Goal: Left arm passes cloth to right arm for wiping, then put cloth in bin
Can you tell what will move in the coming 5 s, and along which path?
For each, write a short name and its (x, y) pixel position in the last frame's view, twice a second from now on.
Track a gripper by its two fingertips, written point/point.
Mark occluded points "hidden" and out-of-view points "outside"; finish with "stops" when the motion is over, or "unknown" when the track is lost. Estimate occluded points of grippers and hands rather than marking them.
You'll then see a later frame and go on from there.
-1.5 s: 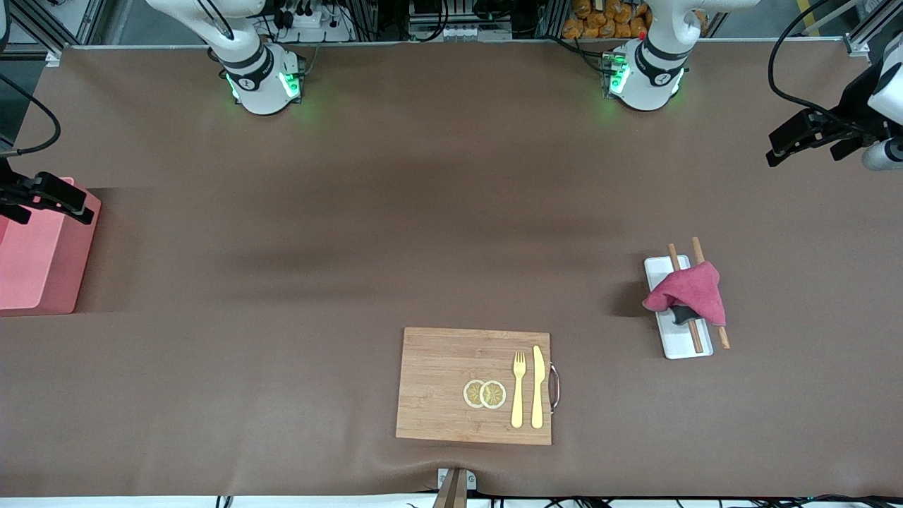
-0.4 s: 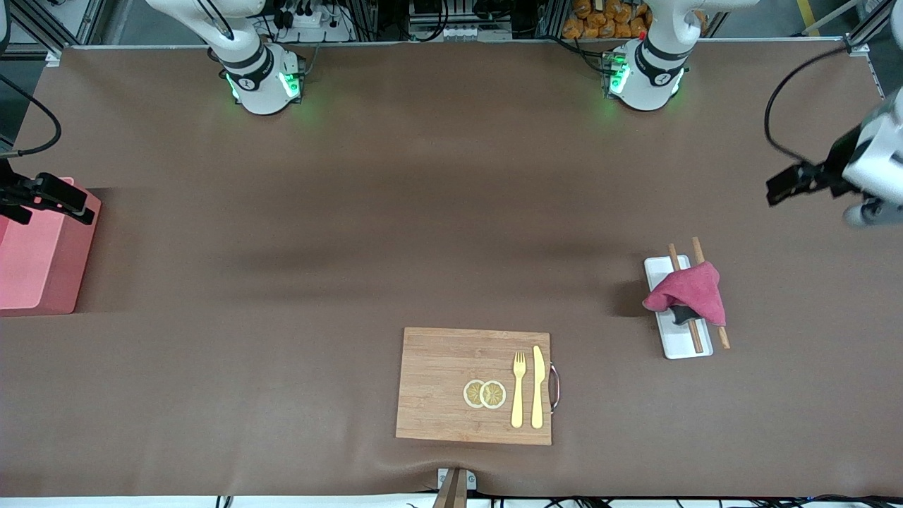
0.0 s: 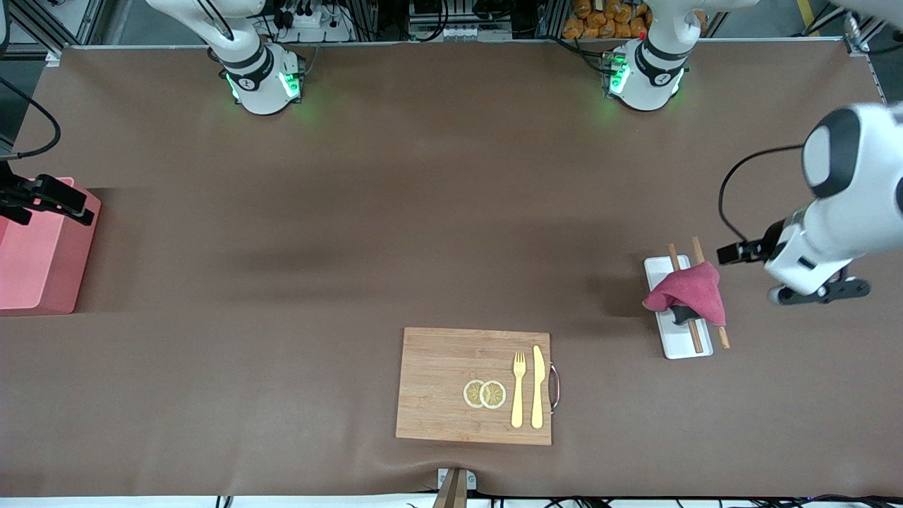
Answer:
pink cloth: (687, 292) (687, 292) (687, 292) (687, 292) (687, 292) (686, 292) (683, 292) (646, 290) (567, 270) (495, 265) (411, 250)
robot's left gripper: (726, 259)/(775, 253) (704, 284)/(748, 278) (672, 299)/(711, 288) (678, 309)/(715, 293) (682, 307)/(708, 295) (686, 300)/(696, 296) (689, 295)/(690, 295) (662, 278)/(663, 277) (595, 258)/(596, 257) (507, 245)/(508, 245) (415, 227)/(415, 226)
robot's right gripper: (31, 219)/(88, 220) (42, 221)/(98, 221) (56, 221)/(110, 224) (55, 221)/(109, 224) (54, 221)/(108, 224) (54, 221)/(108, 224) (53, 221)/(107, 224) (67, 211)/(117, 220) (139, 189)/(178, 213) (244, 170)/(269, 209) (305, 206)/(320, 251)

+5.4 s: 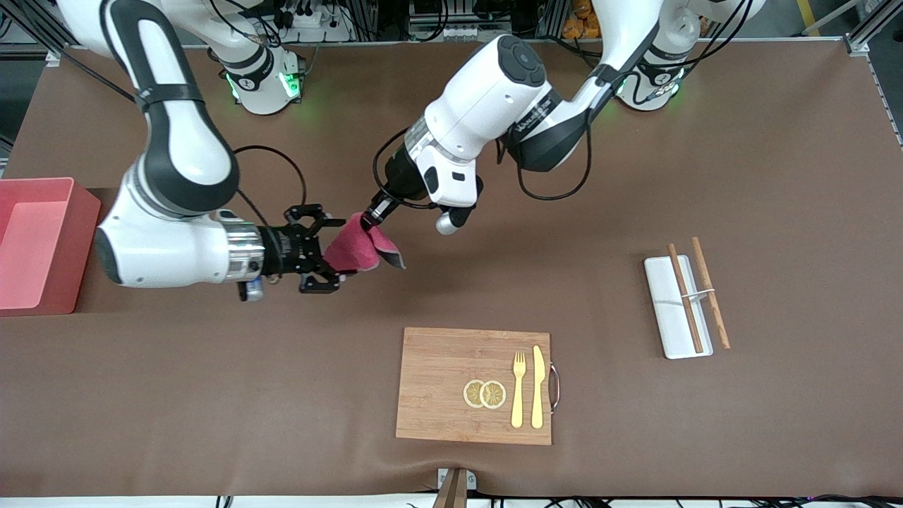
pink cloth: (361, 248) (361, 242) (342, 248) (309, 280) (276, 314) (171, 320) (146, 320) (208, 319) (266, 316) (292, 306) (137, 308)
robot's left gripper: (362, 225)/(363, 224) (350, 225)/(350, 224) (370, 222)/(384, 199) (489, 217)/(514, 180) (613, 190)/(654, 161) (717, 187)/(765, 169) (733, 188)/(784, 172) (768, 183)/(824, 174) (777, 175)/(834, 167) stops
robot's right gripper: (343, 224)/(353, 270) (371, 234)/(376, 251) (351, 249)/(352, 251) (335, 286)/(337, 287) (293, 317)/(295, 317) (172, 324)/(174, 324) (90, 331)/(93, 330) (172, 330)/(174, 330) (292, 315)/(295, 315) (301, 310)/(303, 310) (148, 314)/(150, 314)

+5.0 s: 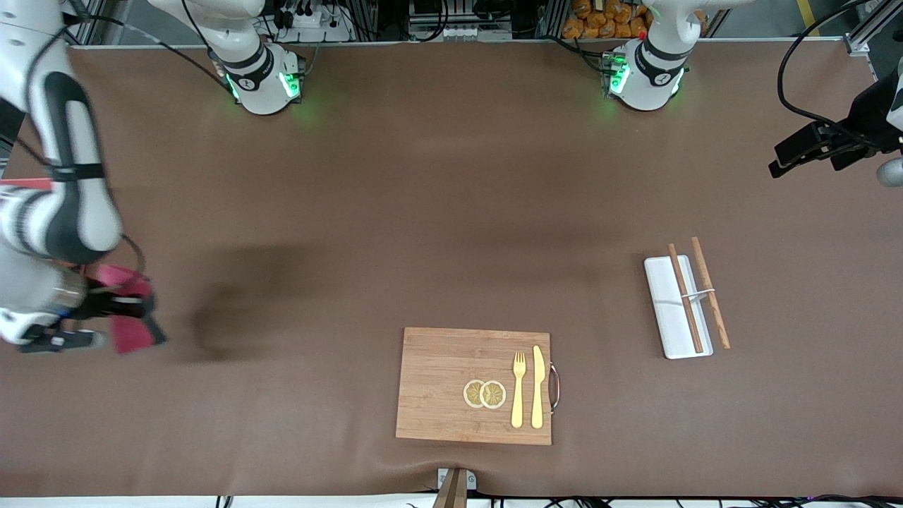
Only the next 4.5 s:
pink cloth: (126, 308) (8, 280) (18, 269) (28, 258) stops
robot's right gripper: (136, 312)/(138, 312) outside outside outside/(2, 250) outside (4, 262)/(54, 253) (98, 255)/(147, 254) (125, 224)/(174, 228) (96, 215)/(148, 219) (83, 216)/(137, 221)

